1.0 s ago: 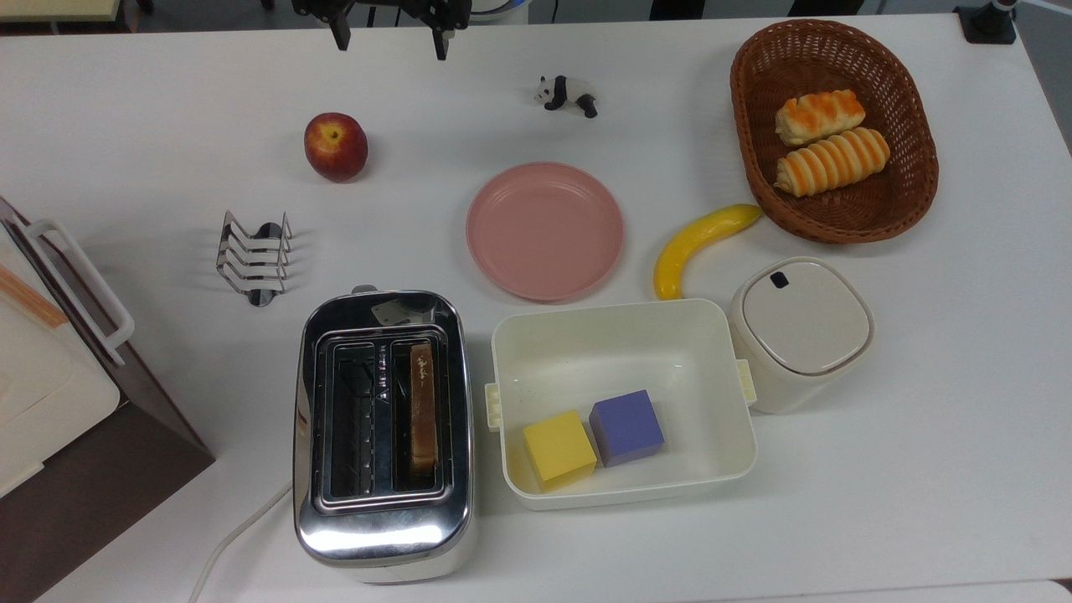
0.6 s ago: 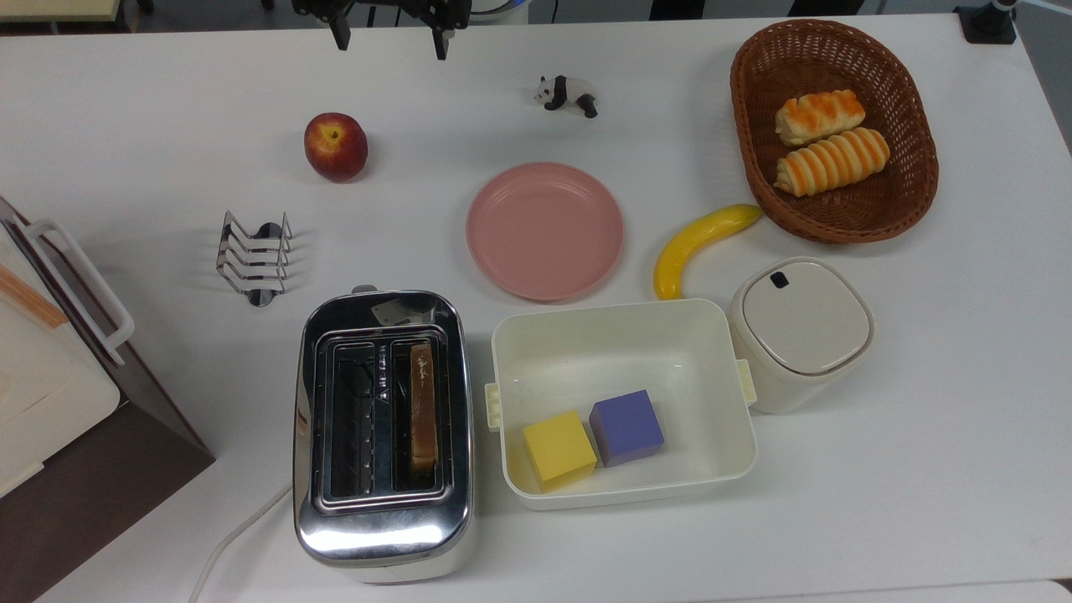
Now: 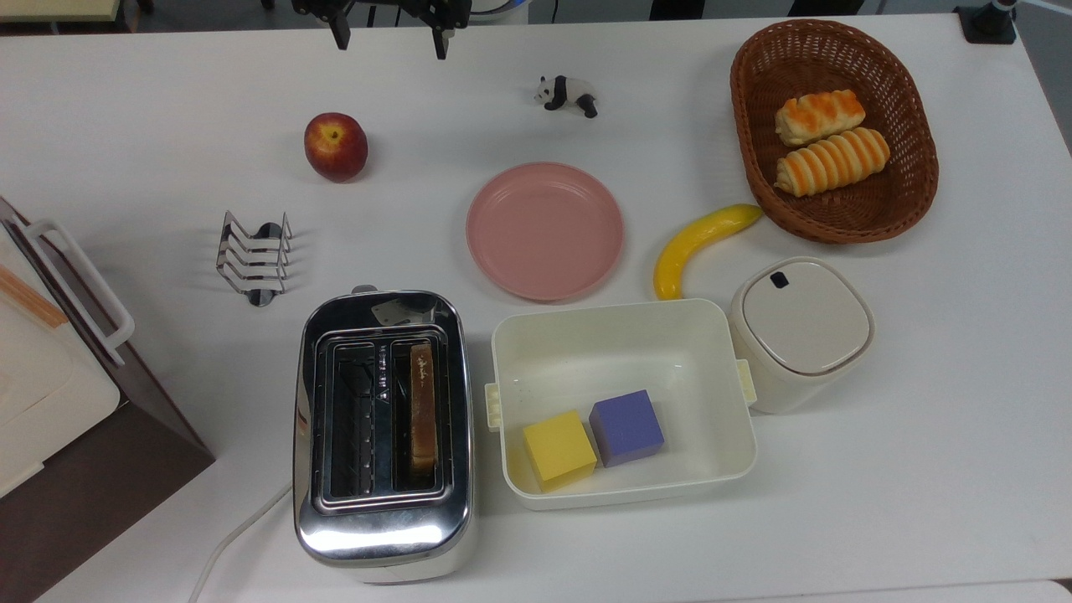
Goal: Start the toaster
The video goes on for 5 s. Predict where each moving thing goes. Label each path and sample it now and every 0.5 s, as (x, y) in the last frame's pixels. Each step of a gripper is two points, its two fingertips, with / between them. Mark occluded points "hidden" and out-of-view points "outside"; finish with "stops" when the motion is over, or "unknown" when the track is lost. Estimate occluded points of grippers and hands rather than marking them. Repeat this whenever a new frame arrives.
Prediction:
gripper: (351, 44)/(440, 53) (351, 44)/(440, 53) (350, 44)/(439, 53) (343, 44)/(432, 54) (344, 52)/(418, 58) (367, 126)/(368, 126) (342, 230)/(343, 230) (349, 282)/(350, 282) (362, 313)/(362, 313) (365, 325)/(366, 325) (360, 297)/(360, 297)

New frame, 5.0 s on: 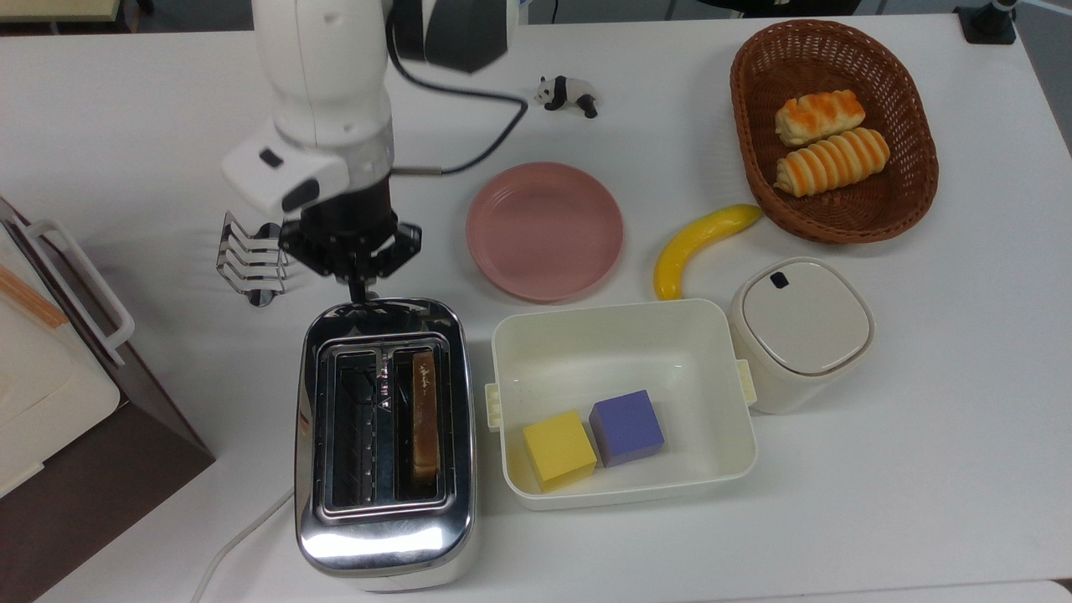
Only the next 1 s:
gripper: (360, 295)/(360, 295) (360, 227)/(376, 227) (330, 52)/(422, 55)

